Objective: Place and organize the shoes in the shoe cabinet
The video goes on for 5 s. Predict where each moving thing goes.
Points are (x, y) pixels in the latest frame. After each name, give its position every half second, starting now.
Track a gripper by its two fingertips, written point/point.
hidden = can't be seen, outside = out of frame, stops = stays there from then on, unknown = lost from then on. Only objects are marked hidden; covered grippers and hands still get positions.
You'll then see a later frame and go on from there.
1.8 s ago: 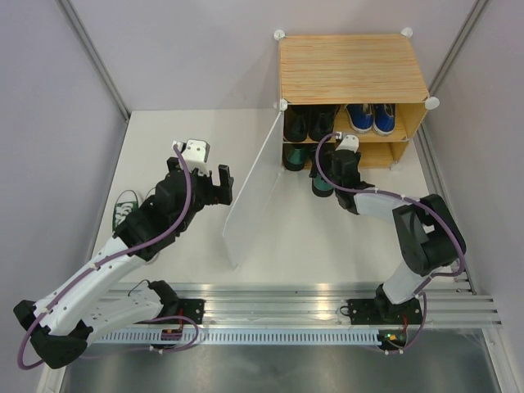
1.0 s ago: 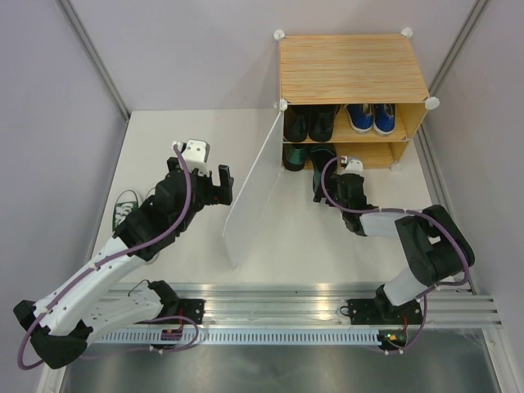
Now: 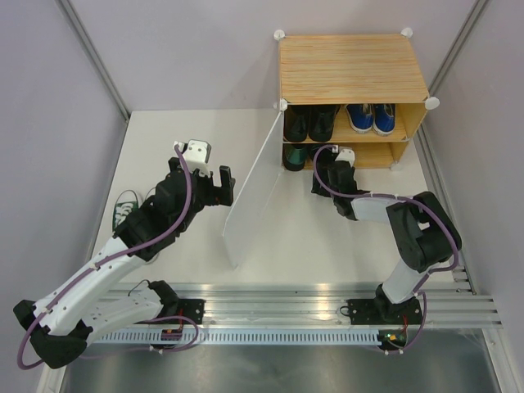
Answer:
dark green leather shoe: (323, 164) (323, 158) (323, 155) (323, 153) (323, 151) stops
robot's right gripper: (316, 182)/(336, 184) (317, 169)/(336, 171) (317, 168)/(336, 169) (317, 164)/(336, 166) (316, 160)/(335, 162) (314, 159)/(336, 161) (317, 159)/(342, 162) (328, 182)/(331, 183) (321, 165)/(322, 165) (322, 167)/(322, 167) (324, 168)/(324, 169)

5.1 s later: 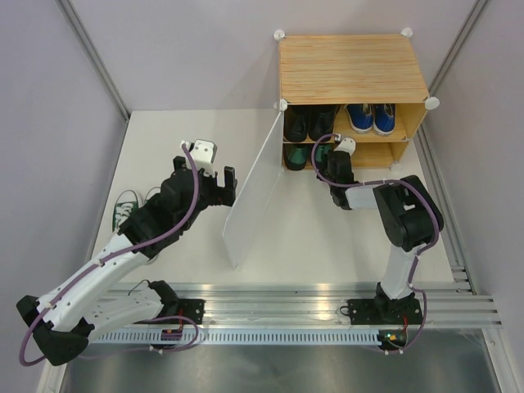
robot's left gripper: (204, 173)/(235, 180) (204, 173)/(235, 180) (204, 173)/(235, 180) (204, 173)/(235, 180) (203, 173)/(234, 180) (197, 173)/(229, 178) (170, 177)/(201, 174) (128, 221)/(151, 203) (113, 237)/(134, 216) (116, 244)/(137, 225) (135, 232)/(137, 230)
robot's right gripper: (323, 165)/(323, 165) (322, 170)/(322, 170) (306, 169)/(306, 169) (302, 165)/(302, 165) (302, 165)/(302, 165) (303, 181)/(304, 181) (297, 183)/(305, 182) (308, 192)/(318, 190) (305, 197)/(321, 196) (310, 196)/(328, 197) (311, 196)/(330, 196)

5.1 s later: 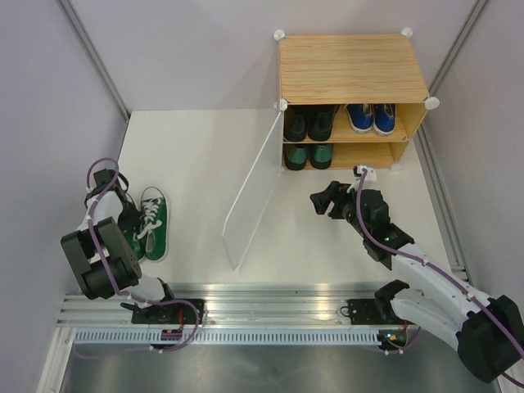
green sneaker with white laces: (130, 227) (162, 211) (155, 174) (177, 134) (261, 111) (320, 146) (313, 197) (303, 220) stops
green sneaker with white laces: (154, 223) (188, 214) stops
robot's left gripper: (137, 230)/(137, 230) (165, 215)/(165, 215) (157, 189)/(157, 189) (176, 143)/(176, 143) (258, 121)/(258, 121) (323, 154)/(323, 154) (301, 223)/(301, 224) (301, 213)/(316, 217) (269, 149)/(298, 158) (191, 174)/(224, 180) (190, 175)/(224, 182)
robot's right gripper: (312, 196)/(330, 196) (313, 196)/(331, 197) (314, 196)/(332, 197) (316, 194)/(333, 195) (334, 179)/(353, 181) (355, 184)/(376, 188) (372, 184)/(393, 191) (364, 188)/(387, 195) (327, 207)/(347, 211) (297, 224)/(317, 225) (308, 222)/(308, 222)

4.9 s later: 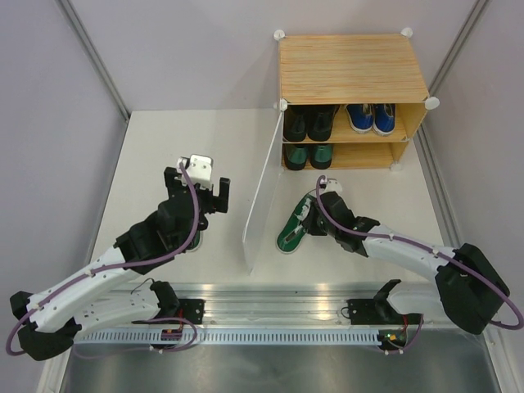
green sneaker with white laces: (301, 221) (314, 217) (314, 217) (314, 217) (317, 216) (338, 208) (338, 209) (338, 208) (345, 203) (351, 183) (352, 172)
robot's left gripper: (190, 175)/(223, 182) (192, 175)/(226, 183) (197, 176)/(230, 185) (198, 176)/(231, 185) (200, 177)/(232, 186) (201, 178)/(234, 187) (203, 180)/(235, 190) stops
robot's right gripper: (304, 223)/(305, 223) (318, 214)/(327, 213) (309, 212)/(333, 211) (316, 228)/(327, 229) (332, 222)/(332, 222) (353, 212)/(354, 212) (341, 204)/(362, 209) (339, 206)/(349, 207) (351, 202)/(351, 202) (357, 179)/(357, 179) (357, 164)/(357, 164)

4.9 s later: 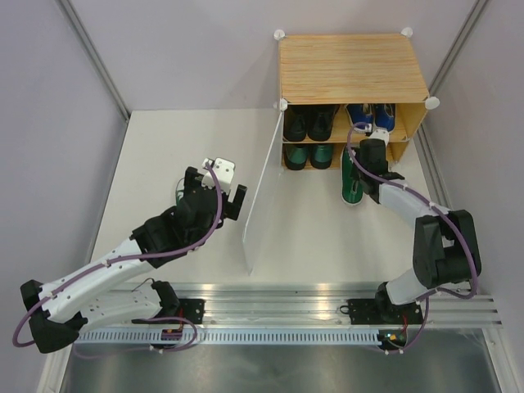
green sneaker with white laces: (352, 173) (348, 167) (346, 164) (346, 164) (346, 164) (346, 164) (346, 163) (347, 161) (347, 155) (347, 149) (347, 146)
robot's right gripper: (358, 168)/(358, 168) (353, 159)/(353, 159) (351, 155)/(355, 156) (348, 152)/(358, 154) (351, 150)/(364, 152) (349, 174)/(358, 177) (342, 197)/(346, 198) (343, 185)/(347, 186) (345, 178)/(349, 179) (344, 169)/(348, 171) (346, 165)/(350, 167)

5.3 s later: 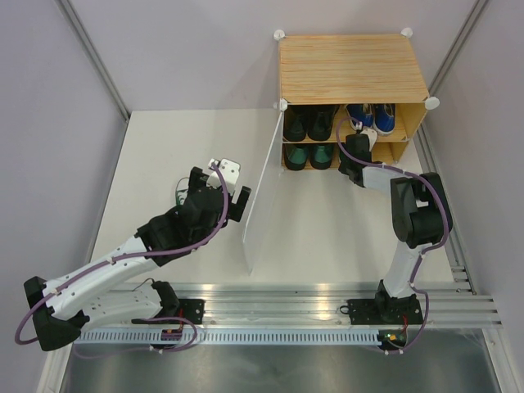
green sneaker with white laces: (189, 214) (189, 214) (189, 214) (189, 214) (189, 214) (189, 214) (189, 214) (189, 210) (189, 190) (218, 144) (255, 100)
robot's left gripper: (209, 182)/(240, 194) (209, 182)/(240, 194) (209, 182)/(240, 194) (211, 182)/(241, 195) (210, 182)/(240, 194) (177, 179)/(207, 180) (172, 201)/(200, 196) (183, 212)/(194, 210) (189, 206)/(189, 206) (182, 138)/(182, 138) (290, 116)/(290, 116)
robot's right gripper: (347, 166)/(350, 167) (347, 164)/(350, 164) (346, 162)/(349, 163) (344, 164)/(351, 166) (338, 166)/(348, 169) (336, 178)/(347, 180) (332, 183)/(342, 186) (333, 180)/(343, 183) (335, 178)/(345, 181) (349, 168)/(359, 171) (409, 157)/(426, 166)

